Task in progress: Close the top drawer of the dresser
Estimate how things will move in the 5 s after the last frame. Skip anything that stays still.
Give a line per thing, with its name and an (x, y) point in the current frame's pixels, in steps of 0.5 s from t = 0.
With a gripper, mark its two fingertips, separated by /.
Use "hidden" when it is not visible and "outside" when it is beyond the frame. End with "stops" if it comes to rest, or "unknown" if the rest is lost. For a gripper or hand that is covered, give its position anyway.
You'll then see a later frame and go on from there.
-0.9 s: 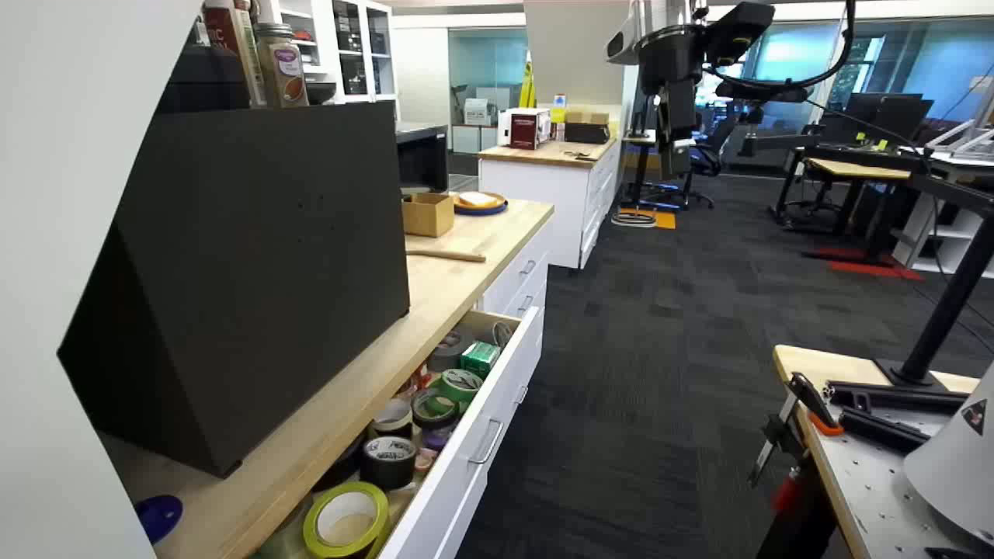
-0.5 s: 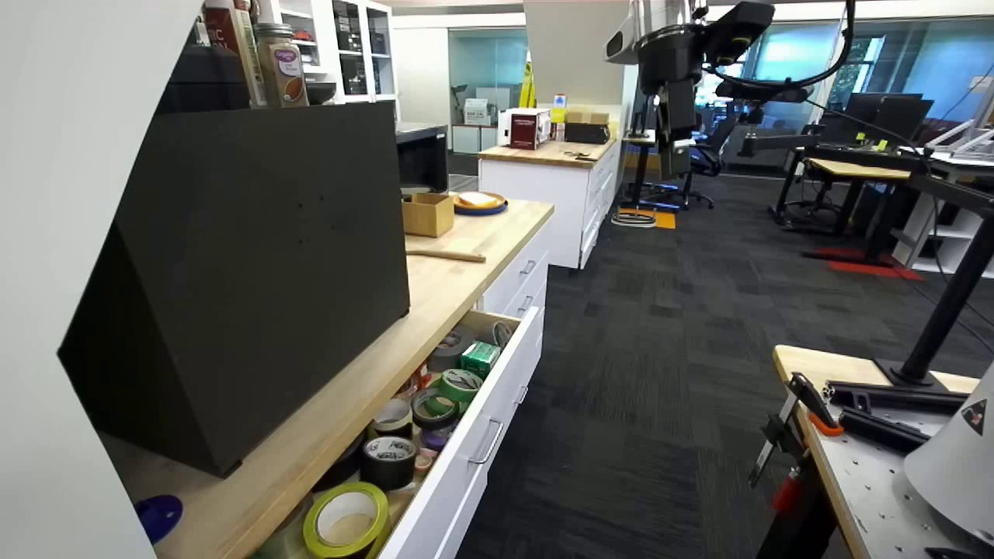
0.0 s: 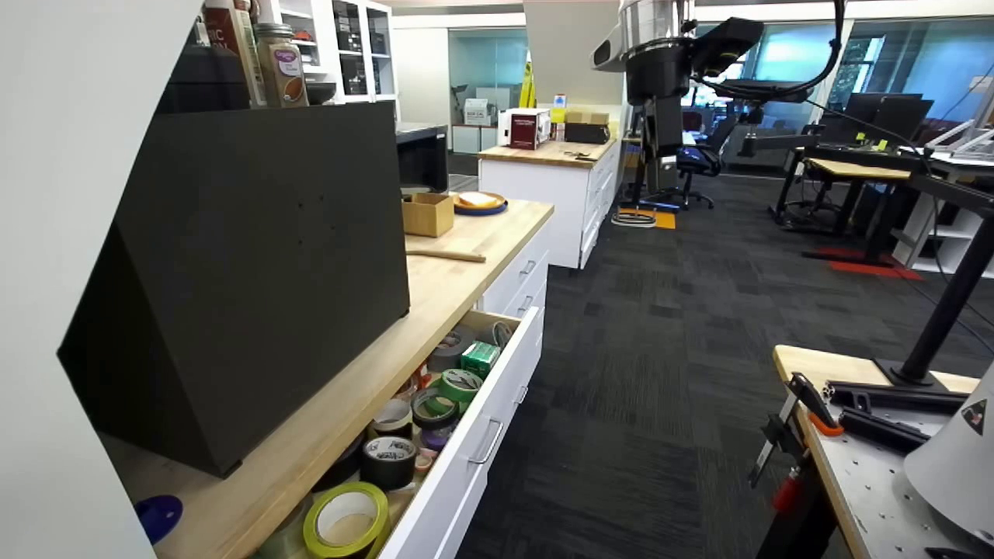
gripper: (655, 189)/(666, 189) (605, 243)/(613, 258) (576, 284)/(583, 307) (576, 286)/(583, 310) (568, 327)/(569, 354) (550, 369)/(543, 400) (538, 381)/(530, 414) (540, 387)/(532, 421) (527, 401)/(516, 437) (511, 403)/(494, 437) (499, 400)/(480, 433)

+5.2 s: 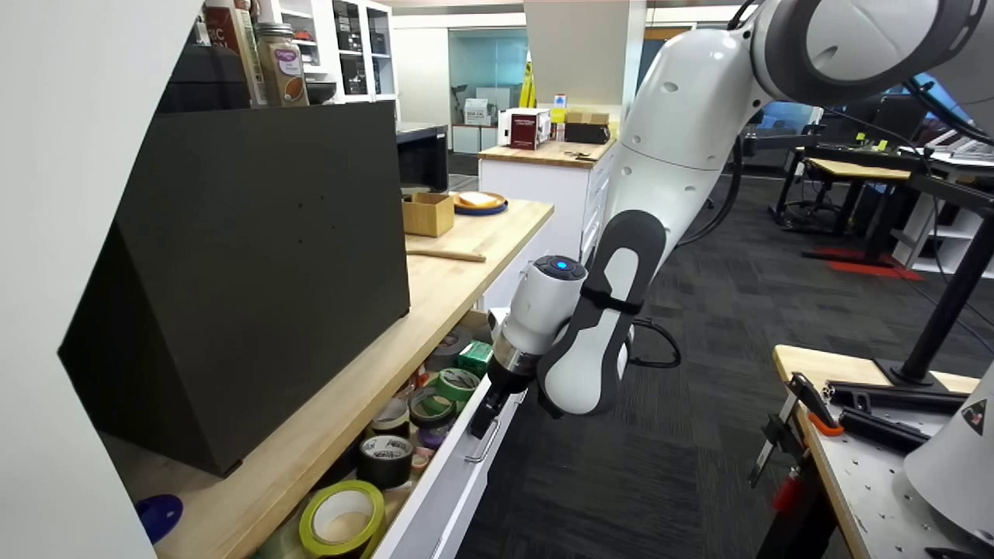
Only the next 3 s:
white drawer with metal handle: (429, 443) (413, 441) (390, 438) (376, 436) stops
gripper: (497, 400)/(478, 433) (481, 396)/(459, 427) (453, 388)/(430, 418) (434, 388)/(408, 416) (447, 406)/(422, 437) (494, 396)/(472, 426) (503, 388)/(481, 417)

